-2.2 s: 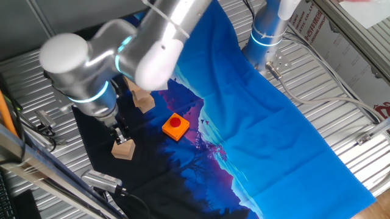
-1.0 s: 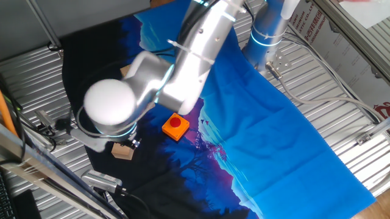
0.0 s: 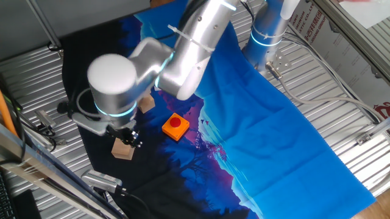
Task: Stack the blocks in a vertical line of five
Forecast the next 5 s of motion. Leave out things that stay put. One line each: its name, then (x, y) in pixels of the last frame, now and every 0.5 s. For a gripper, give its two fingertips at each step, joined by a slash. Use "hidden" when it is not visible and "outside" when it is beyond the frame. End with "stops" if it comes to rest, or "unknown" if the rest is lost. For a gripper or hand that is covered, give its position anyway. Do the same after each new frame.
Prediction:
wooden block: (123, 149) (123, 149) (123, 149) (123, 149) (123, 149) (123, 149) (122, 150) (121, 150) (119, 145) (126, 132) (132, 108)
gripper: (130, 144)/(116, 137) (133, 149)/(112, 133) (132, 152)/(111, 136) (133, 150)/(110, 137) (134, 151)/(110, 140) (135, 152)/(111, 141) (132, 152)/(113, 142) (129, 152)/(115, 144) (128, 147)/(113, 136) (136, 132)/(122, 120) (142, 108)/(128, 95)

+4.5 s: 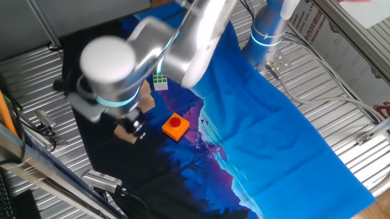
wooden block: (126, 132) (132, 108) (138, 83) (140, 70) (139, 64) (136, 63) (133, 63) (130, 63) (127, 64) stops
gripper: (136, 133)/(121, 121) (142, 108)/(128, 96) (148, 82)/(134, 69) (150, 72)/(136, 59) (145, 67)/(132, 54) (138, 67)/(126, 54) (139, 66)/(129, 53) (135, 67)/(128, 52) (132, 68)/(124, 54) stops

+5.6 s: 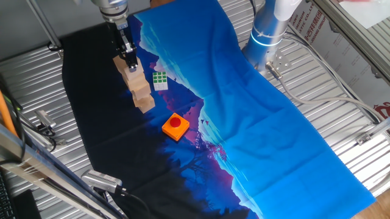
wooden block: (128, 66) (128, 66) (128, 66) (128, 66) (128, 67) (129, 70) (129, 70) (129, 70) (129, 70) (129, 70) (136, 75)
gripper: (132, 69)/(124, 55) (132, 69)/(124, 55) (132, 69)/(124, 55) (132, 69)/(124, 55) (132, 70)/(125, 57) (132, 75)/(122, 58) (133, 75)/(122, 58) (133, 75)/(123, 57) (133, 75)/(122, 57) (133, 75)/(122, 57) (141, 77)/(129, 59)

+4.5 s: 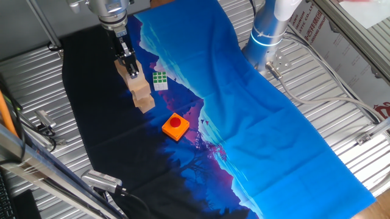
wooden block: (129, 70) (136, 75) (142, 123) stops
orange box with red button: (175, 127) (175, 127) (182, 132) stops
gripper: (133, 75)/(122, 57) (141, 77)/(129, 59) (139, 73)/(133, 65) (136, 73)/(136, 73) (131, 84)/(130, 83) (135, 94)/(128, 88) (142, 109)/(126, 97) (152, 109)/(128, 97) (154, 114)/(129, 104) (150, 118)/(126, 107) (149, 120)/(125, 109)

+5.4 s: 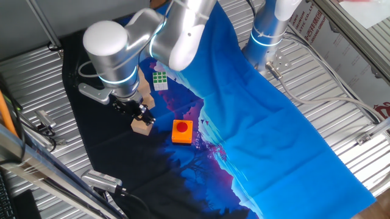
wooden block: (142, 123) (142, 123) (142, 123) (141, 123) (141, 121) (140, 117) (139, 109) (136, 92) (137, 75) (139, 65) (136, 64)
gripper: (148, 123)/(125, 112) (148, 127)/(125, 117) (148, 129)/(126, 118) (146, 129)/(128, 120) (144, 129)/(131, 122) (143, 124)/(131, 116) (144, 117)/(132, 107) (138, 98)/(126, 86) (139, 77)/(127, 66) (140, 71)/(129, 59) (137, 68)/(126, 56)

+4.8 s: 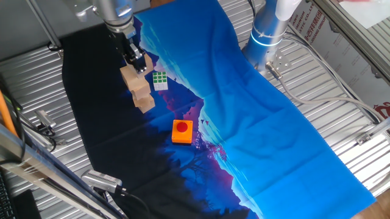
wooden block: (139, 64) (132, 63) (129, 64) stops
gripper: (138, 69)/(127, 57) (132, 69)/(121, 57) (129, 69)/(118, 58) (126, 71)/(116, 60) (127, 71)/(117, 60) (128, 71)/(118, 60) (131, 70)/(120, 57) (134, 71)/(116, 53) (137, 71)/(120, 52) (143, 70)/(125, 51) (144, 67)/(136, 59)

